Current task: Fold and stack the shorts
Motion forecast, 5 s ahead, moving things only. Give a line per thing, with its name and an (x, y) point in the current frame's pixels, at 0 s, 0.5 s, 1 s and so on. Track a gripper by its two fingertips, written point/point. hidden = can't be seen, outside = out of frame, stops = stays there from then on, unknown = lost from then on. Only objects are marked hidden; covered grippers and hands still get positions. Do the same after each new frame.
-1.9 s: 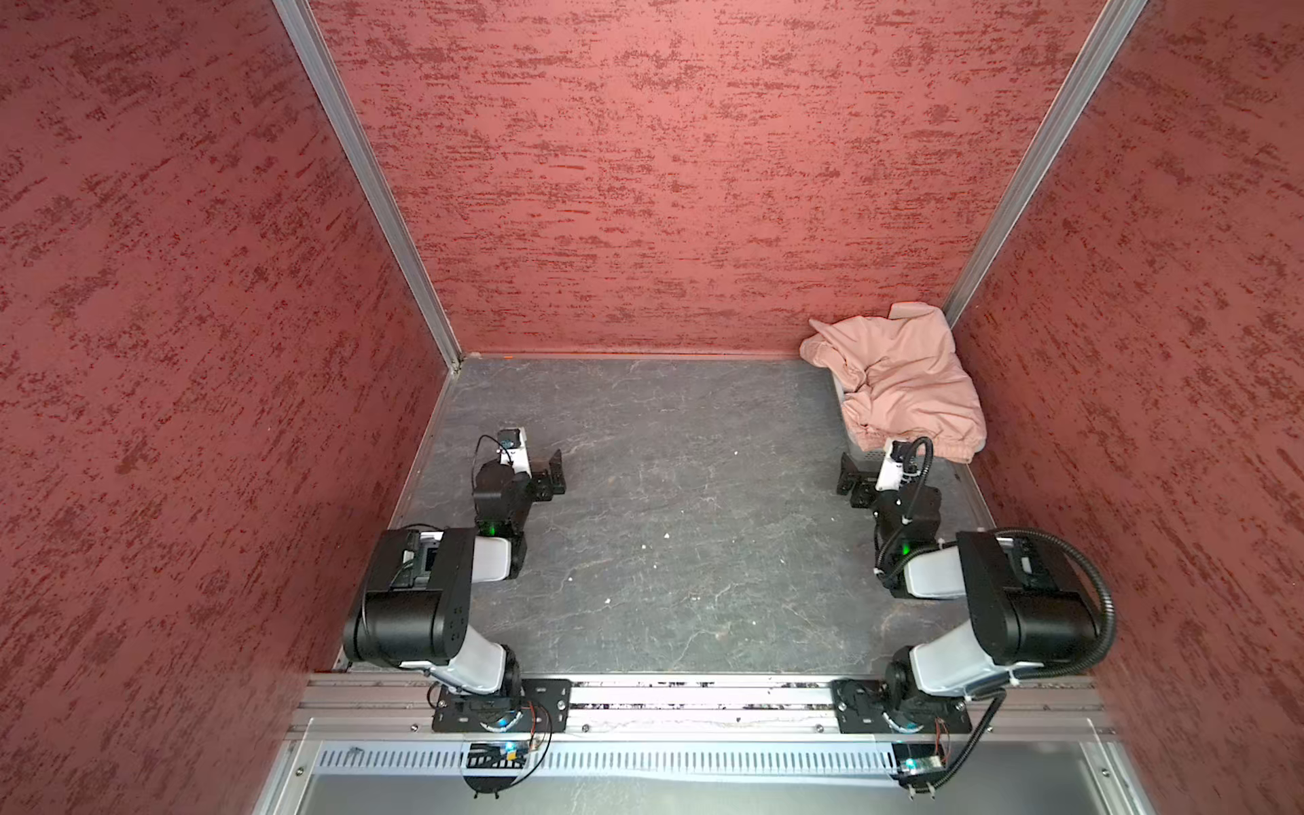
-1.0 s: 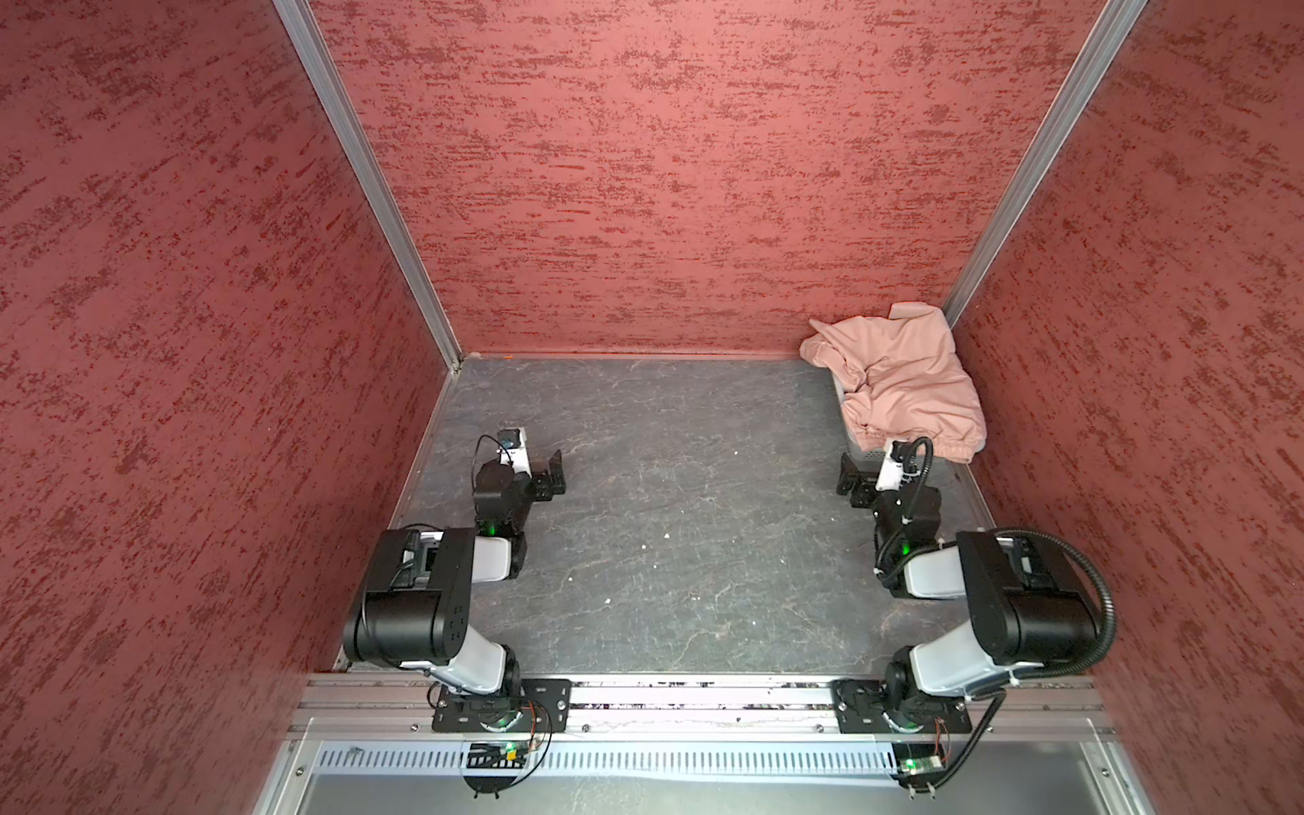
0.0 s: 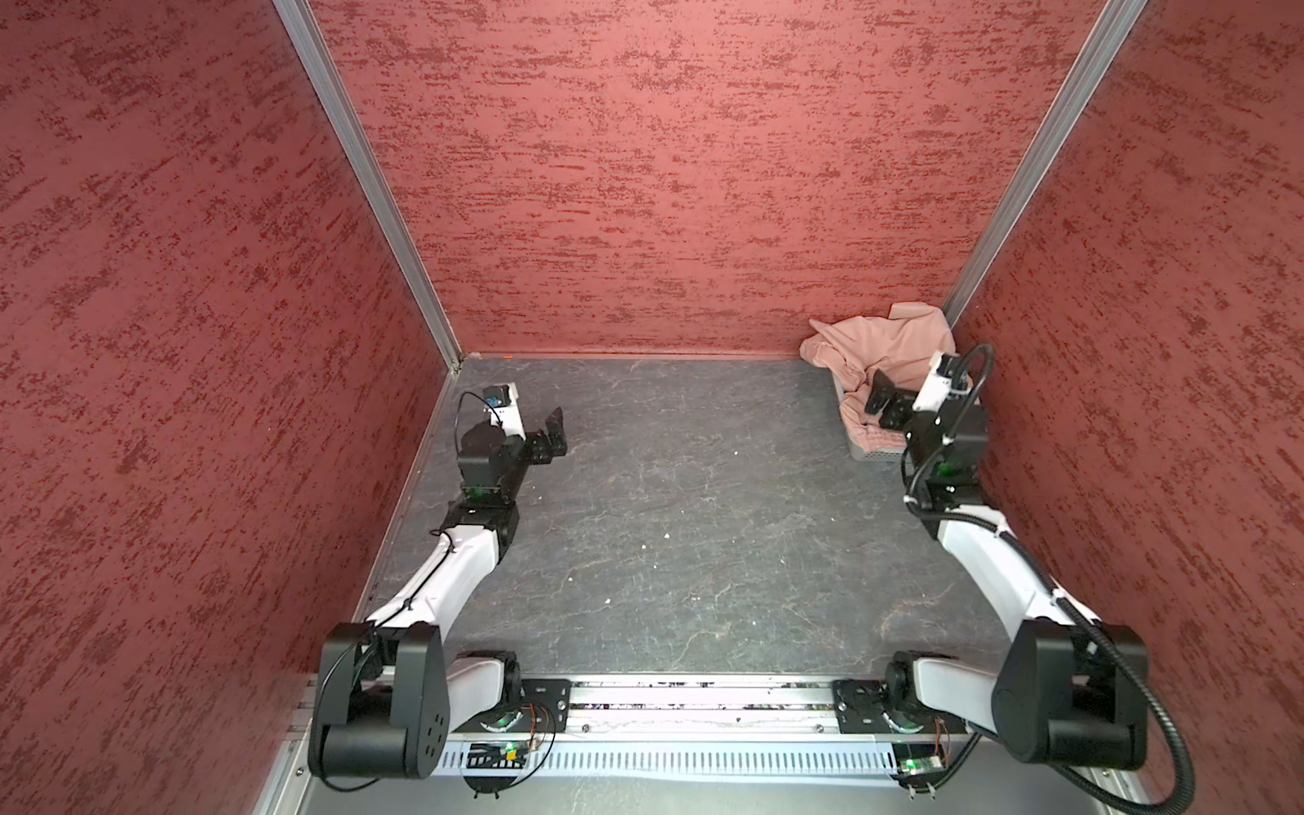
pink shorts: (903, 379) (903, 379) (903, 379) (899, 379) (879, 382) (819, 352) (827, 412) (829, 426) (829, 426) (829, 426) (825, 414)
white plastic basket: (899, 399) (899, 399) (899, 399) (899, 399) (900, 407) (841, 422) (819, 426) stops
robot's left gripper: (510, 414)/(560, 411) (545, 431)/(593, 427) (563, 439)/(607, 434) (565, 438)/(608, 434) (566, 436)/(610, 433) (569, 428)/(613, 428) (584, 438)/(628, 442) stops
robot's right gripper: (878, 372)/(932, 381) (921, 369)/(971, 386) (924, 383)/(973, 401) (932, 398)/(936, 399) (919, 355)/(920, 356) (865, 293)/(866, 293) (892, 375)/(894, 375) (880, 374)/(921, 382) (783, 388)/(825, 373) (797, 418)/(827, 404) (815, 407)/(816, 407)

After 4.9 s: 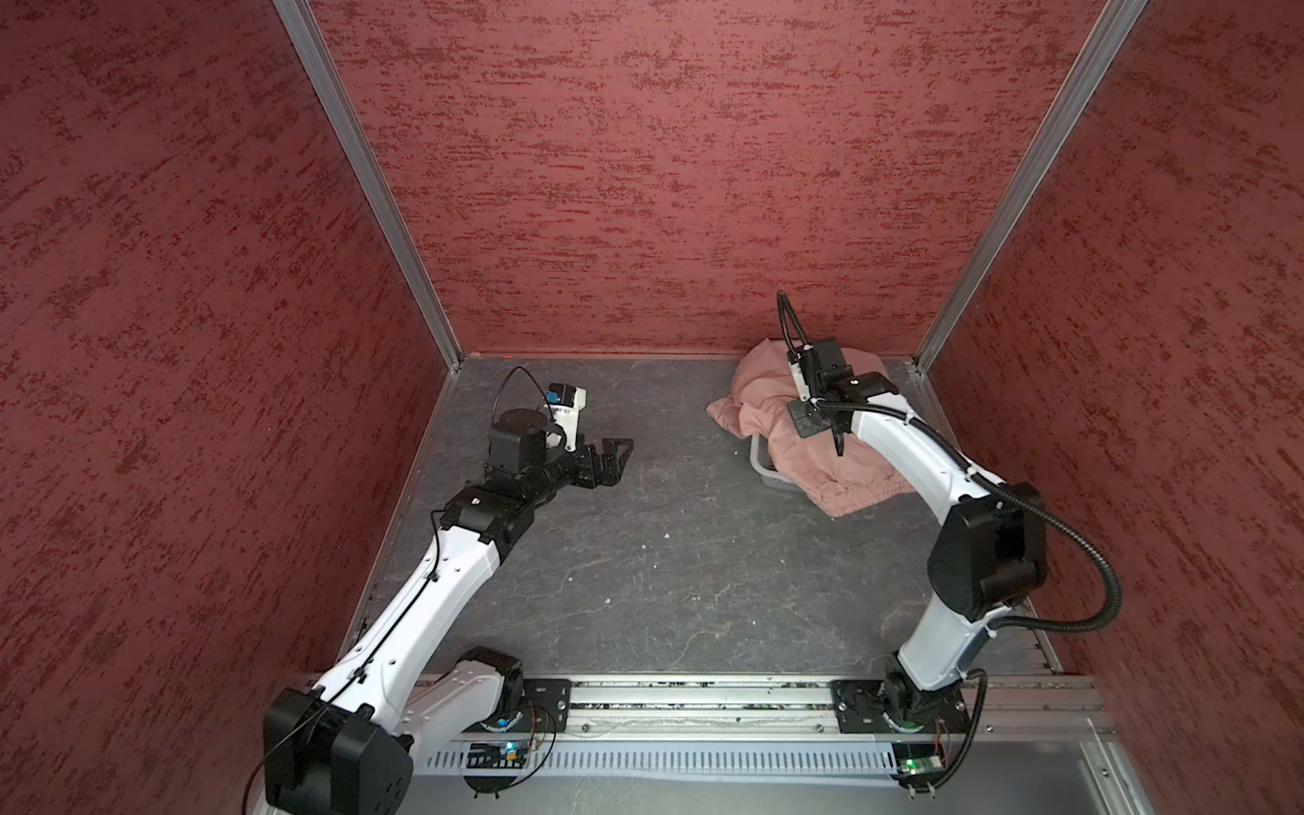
pink shorts: (829, 426) (810, 366) (733, 367) (646, 431) (617, 463) stops
white plastic basket: (823, 426) (823, 423) (823, 422) (823, 422) (823, 422) (823, 422) (837, 419) (858, 415) (871, 412) (884, 409) (892, 407)
black shorts: hidden (835, 432) (834, 430) (833, 428) (833, 428) (833, 428) (850, 424) (874, 417) (884, 415) (894, 413) (901, 412)
robot's left gripper: (586, 438)/(631, 444) (586, 436)/(632, 442) (574, 429)/(622, 438) (561, 428)/(613, 438) (569, 434)/(618, 442) (586, 444)/(632, 450) (590, 445)/(636, 452) (595, 451)/(641, 458) (591, 471)/(637, 474) (605, 507)/(654, 514) (606, 532)/(655, 536)
robot's right gripper: (815, 413)/(816, 413) (821, 319)/(822, 318) (748, 249)/(749, 249) (651, 392)/(660, 387) (673, 406)/(708, 396) (704, 437)/(741, 434) (725, 432)/(762, 433) (746, 418)/(782, 421) (774, 415)/(811, 418) (772, 388)/(808, 391) (779, 380)/(814, 383)

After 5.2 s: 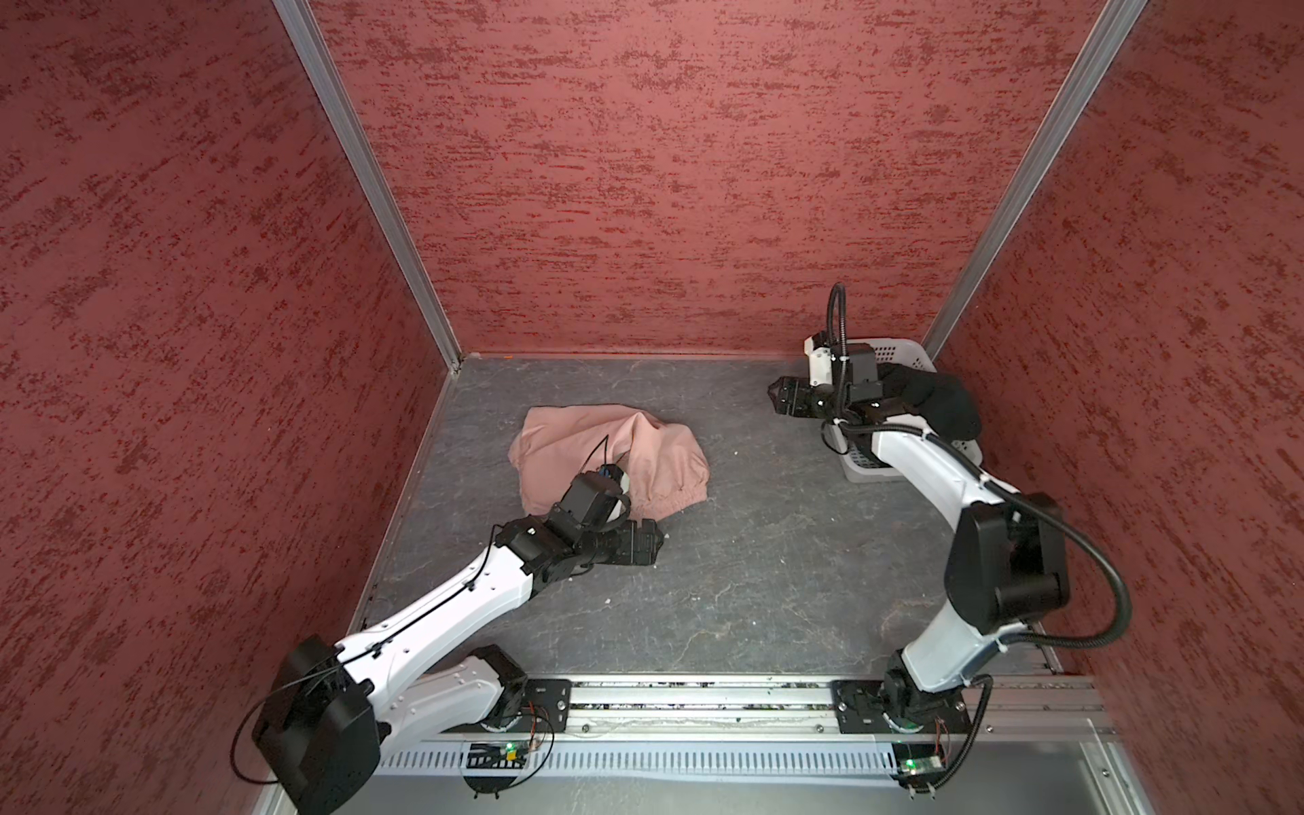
pink shorts: (609, 460) (609, 460) (609, 460) (619, 460) (629, 466) (633, 490) (622, 504) (615, 505) (607, 507) (628, 495) (636, 501)
robot's left gripper: (614, 538)/(662, 540) (607, 539)/(652, 535) (617, 522)/(656, 514) (652, 498)/(654, 498) (667, 415)/(669, 415) (654, 411)/(657, 412) (644, 426)/(647, 426) (638, 427)/(641, 427) (595, 416)/(633, 418) (605, 449)/(655, 461) (652, 511)/(697, 547)
robot's right gripper: (768, 390)/(804, 392) (732, 482)/(764, 474) (733, 489)/(763, 483) (729, 494)/(760, 489) (707, 498)/(740, 484) (704, 507)/(735, 483) (689, 488)/(727, 456) (677, 485)/(713, 448) (677, 454)/(679, 453) (710, 412)/(712, 411) (699, 430)/(701, 430)

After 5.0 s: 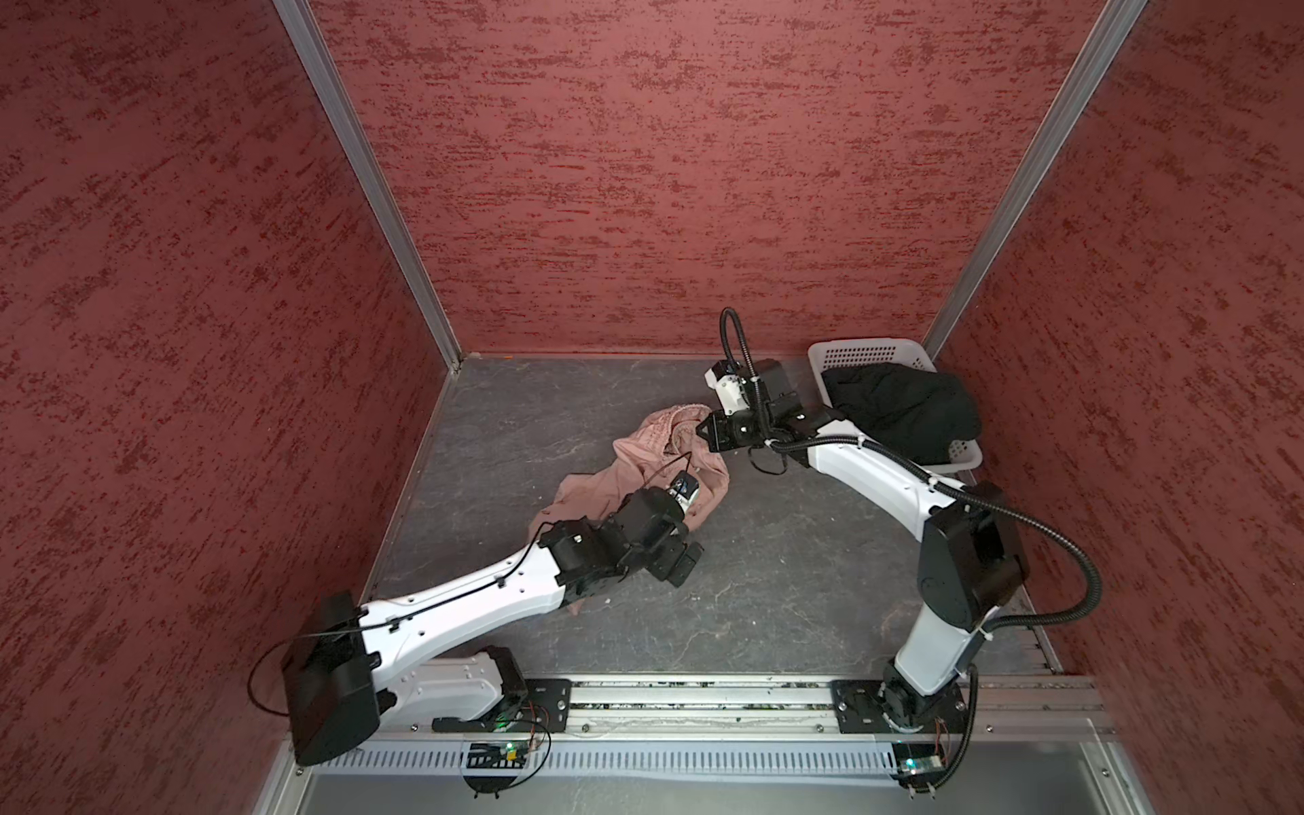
pink shorts: (636, 501) (643, 501) (645, 500) (647, 497) (658, 461) (667, 450) (675, 445) (678, 462) (687, 470) (650, 487) (650, 485)
robot's left gripper: (652, 511)/(697, 547) (678, 495)/(717, 532) (673, 506)/(704, 538) (688, 521)/(688, 522) (630, 438)/(631, 438) (569, 381)/(571, 382) (545, 360)/(547, 361) (540, 382)/(542, 384) (552, 383)/(556, 385) (549, 375)/(550, 375) (549, 391)/(551, 391)
robot's right gripper: (699, 430)/(701, 430) (722, 440)/(724, 440) (727, 435)/(729, 435) (728, 433)/(730, 433) (755, 415)/(757, 414) (792, 371)/(794, 370) (840, 342)/(842, 341) (853, 355)/(855, 354) (847, 370)/(849, 369) (749, 372)/(751, 371) (710, 381)/(712, 380)

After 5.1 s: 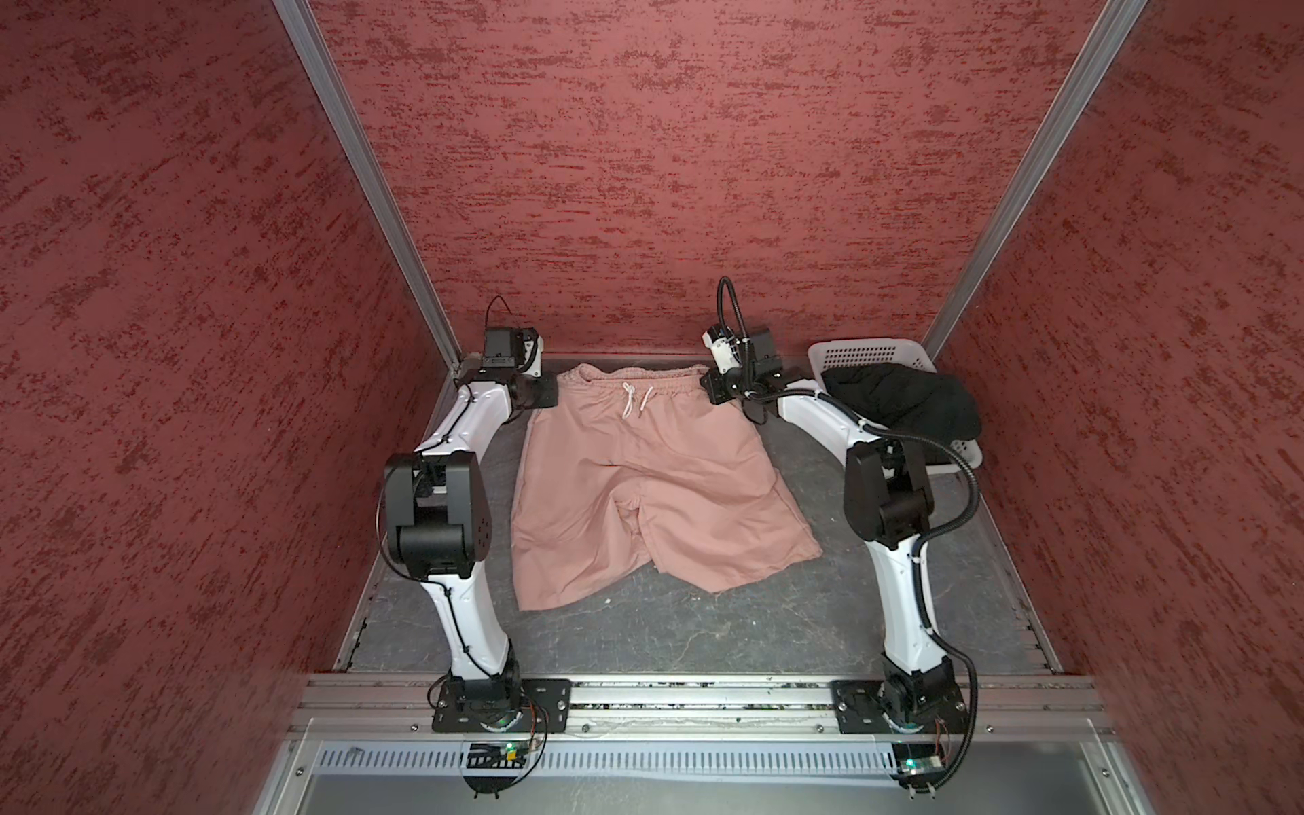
robot's left gripper: (540, 392)/(554, 390) (491, 374)/(536, 362) (550, 464)/(593, 452) (572, 521)/(614, 506) (593, 569)/(635, 554) (621, 513)/(668, 506) (562, 449)/(607, 438) (538, 445)/(579, 430) stops
robot's right gripper: (707, 379)/(711, 377) (703, 340)/(736, 334) (719, 484)/(754, 479) (738, 514)/(773, 517) (712, 444)/(743, 448) (719, 422)/(746, 424) (701, 557)/(726, 555) (675, 555)/(699, 557) (678, 541)/(685, 542) (694, 549)/(694, 549) (703, 582)/(724, 587)

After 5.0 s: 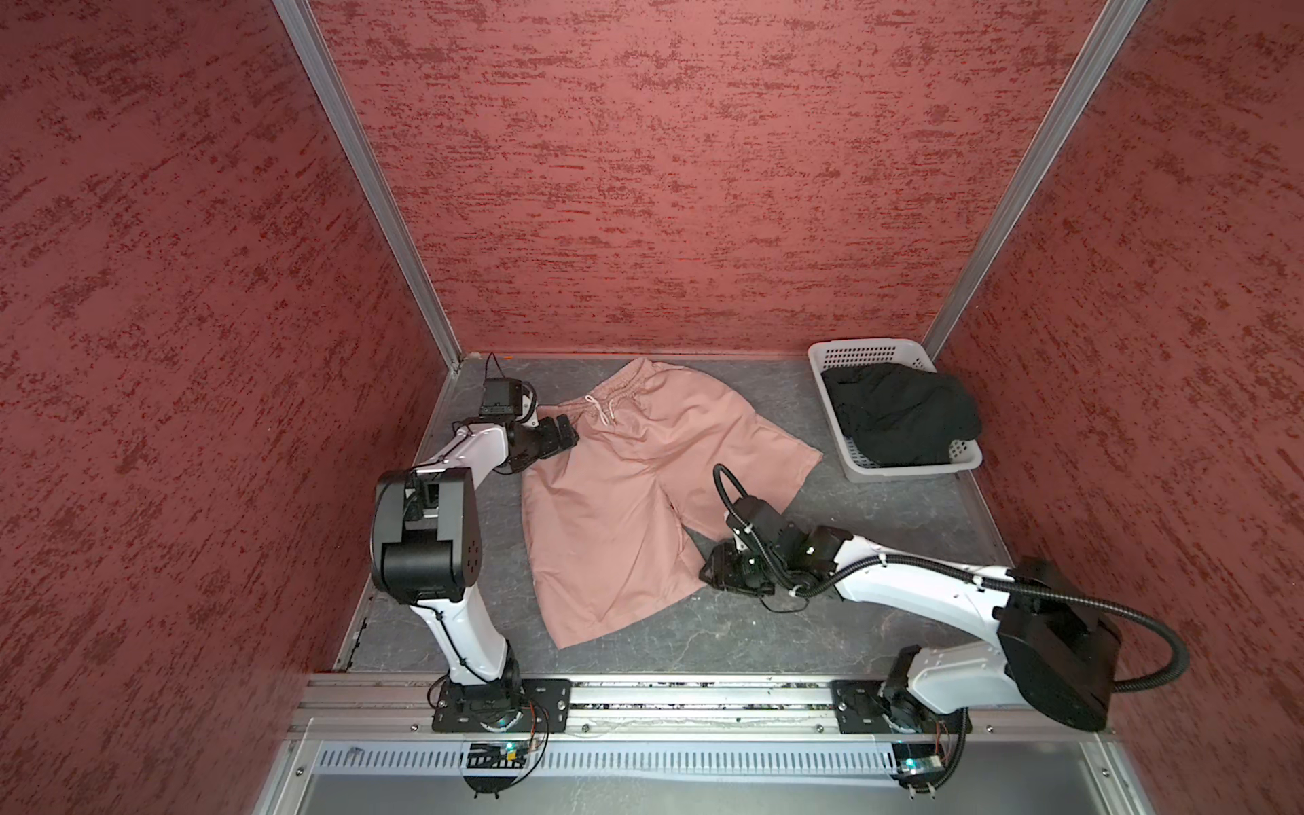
pink shorts: (642, 483) (642, 483) (642, 483) (632, 491) (616, 503) (613, 498) (615, 489) stops
robot's left gripper: (538, 455)/(577, 437) (527, 420)/(569, 406) (574, 404)/(613, 399) (524, 444)/(560, 425) (499, 471)/(533, 443) (514, 462)/(547, 435) (520, 403)/(558, 383) (555, 428)/(593, 413) (549, 461)/(589, 444) (546, 467)/(588, 450) (548, 474)/(589, 458)
robot's right gripper: (700, 576)/(722, 580) (699, 558)/(724, 558) (735, 494)/(761, 499) (734, 491)/(760, 496) (726, 451)/(753, 457) (709, 401)/(731, 410) (729, 414)/(755, 423) (754, 482)/(781, 492) (737, 468)/(754, 474) (742, 456)/(747, 457) (721, 471)/(742, 473)

